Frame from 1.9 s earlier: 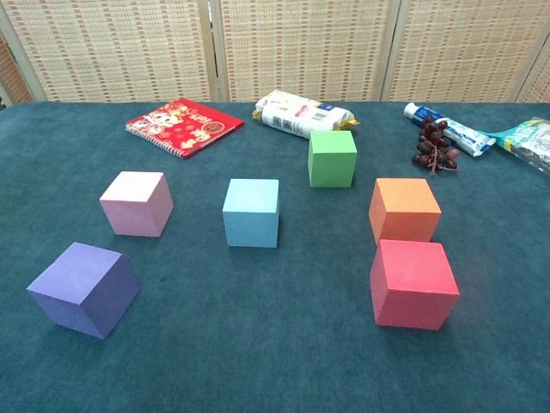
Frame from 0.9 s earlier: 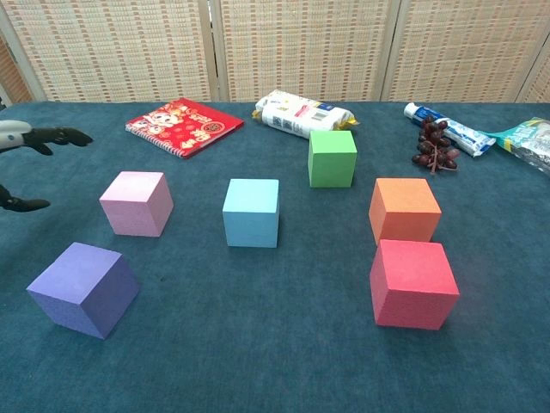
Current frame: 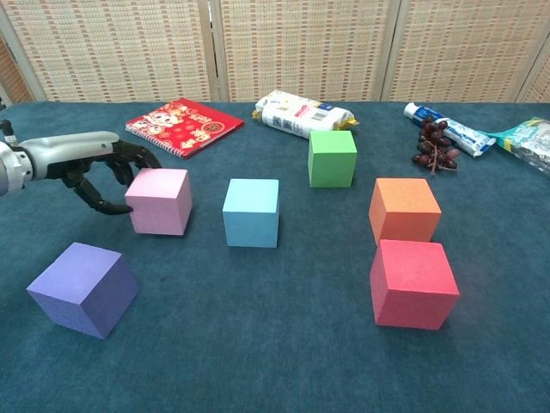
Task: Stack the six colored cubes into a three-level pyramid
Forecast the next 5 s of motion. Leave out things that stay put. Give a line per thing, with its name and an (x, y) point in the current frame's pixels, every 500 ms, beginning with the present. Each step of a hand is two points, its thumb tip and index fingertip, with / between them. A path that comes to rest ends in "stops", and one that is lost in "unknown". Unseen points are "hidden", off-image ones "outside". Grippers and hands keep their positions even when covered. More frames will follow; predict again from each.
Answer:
pink cube: (160, 201) (200, 207) (204, 205) (203, 209) (208, 211) stops
left robot hand: (132, 209)/(161, 171) (174, 216)/(202, 176) (180, 215)/(206, 174) (179, 219)/(205, 178) (185, 221)/(211, 180) (187, 224)/(217, 182) (170, 222)/(208, 163) (113, 194)/(150, 124) (76, 182)/(111, 108) (61, 187)/(95, 110) (56, 186)/(89, 110)
right robot hand: outside outside outside outside outside outside outside (485, 189)/(443, 104) (467, 209)/(425, 130) (437, 227)/(404, 167) (416, 230)/(400, 177)

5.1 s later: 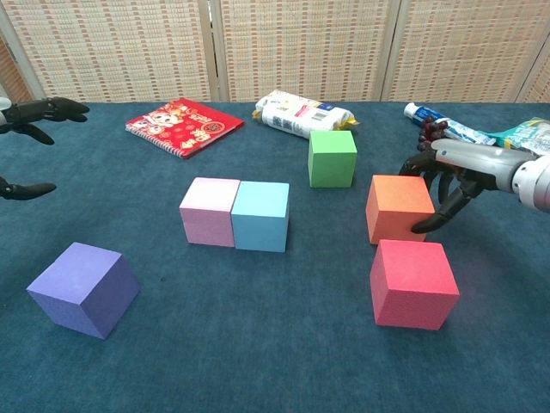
orange cube: (399, 210) (355, 203) (321, 211) (311, 215) (312, 213) (308, 214) stops
left robot hand: (56, 186)/(88, 110) (47, 180)/(80, 101) (41, 179)/(72, 100) (38, 180)/(69, 101) (40, 182)/(71, 104) (40, 183)/(72, 105) (40, 184)/(71, 105) (48, 184)/(81, 108) (88, 195)/(127, 128) (141, 211)/(179, 151) (170, 223)/(210, 166)
right robot hand: (412, 230)/(400, 178) (367, 219)/(356, 169) (333, 227)/(322, 177) (322, 231)/(312, 182) (322, 229)/(312, 181) (317, 232)/(305, 182) (316, 237)/(296, 178) (338, 216)/(311, 141) (407, 125)/(379, 32) outside outside

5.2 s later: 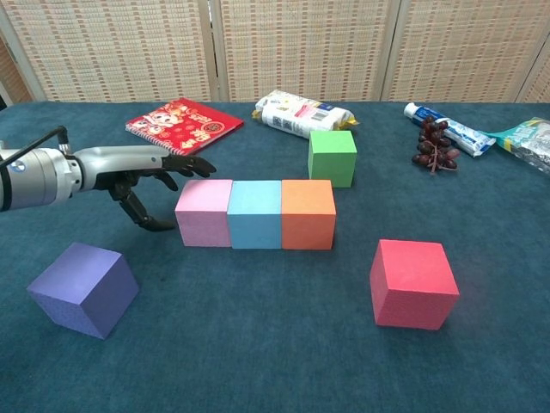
left robot hand: (175, 226)/(216, 170) (180, 229)/(219, 176) (182, 233)/(222, 179) (183, 236)/(224, 181) (185, 238)/(226, 183) (188, 239)/(228, 184) (187, 239)/(227, 183) (169, 223)/(210, 165) (108, 213)/(158, 149) (32, 252)/(105, 179) (32, 296)/(116, 217)

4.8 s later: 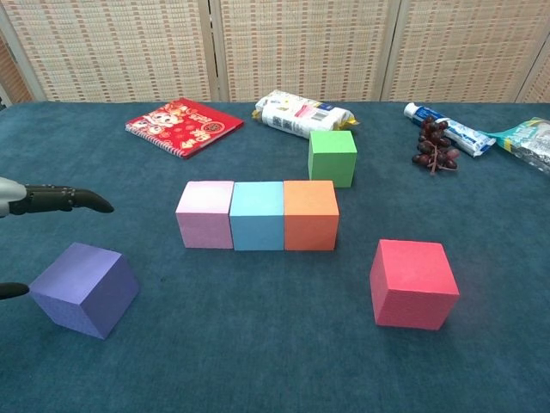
purple cube: (85, 290) (86, 290) (89, 285) (121, 203) (174, 157) (227, 162) (232, 171) (230, 175) stops
left robot hand: (28, 289)/(113, 210) (40, 308)/(121, 230) (56, 293)/(114, 243) (100, 201)/(131, 165) (159, 155)/(181, 121) (221, 161)/(237, 126) (226, 172)/(242, 136) (222, 175)/(240, 141) (220, 174)/(239, 140) (220, 178)/(240, 144) (220, 179)/(240, 142)

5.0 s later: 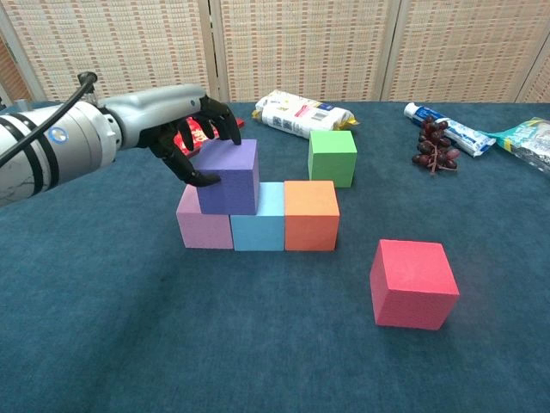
left robot hand: (220, 179)/(239, 145) (219, 183)/(253, 111) (215, 183)/(246, 123) (218, 177)/(243, 133) (217, 180)/(242, 140) (215, 181)/(241, 141) (214, 180)/(242, 140) (214, 186)/(246, 137) (186, 182)/(221, 117) (119, 158)/(146, 85) (79, 166)/(108, 101)
right robot hand: outside outside outside outside outside outside outside outside outside (546, 135)/(508, 46) (434, 145)/(397, 77)

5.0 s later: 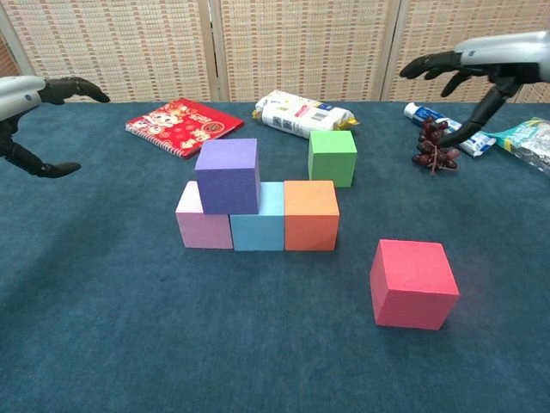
green cube: (332, 159) (332, 159) (332, 156) (339, 134) (355, 133) (317, 156) (297, 168) (290, 173) stops
left robot hand: (80, 166)/(109, 101) (62, 172)/(87, 107) (47, 172)/(70, 107) (31, 169)/(58, 102) (21, 164)/(50, 92) (9, 173)/(38, 98) (4, 176)/(32, 102) (1, 178)/(30, 104) stops
right robot hand: (438, 144)/(400, 75) (367, 159)/(341, 108) (340, 172)/(326, 129) (344, 148)/(334, 103) (364, 148)/(346, 94) (324, 171)/(308, 118) (303, 182)/(289, 131) (295, 188)/(283, 136) (294, 189)/(282, 137) (296, 192)/(281, 138) (297, 197)/(274, 135)

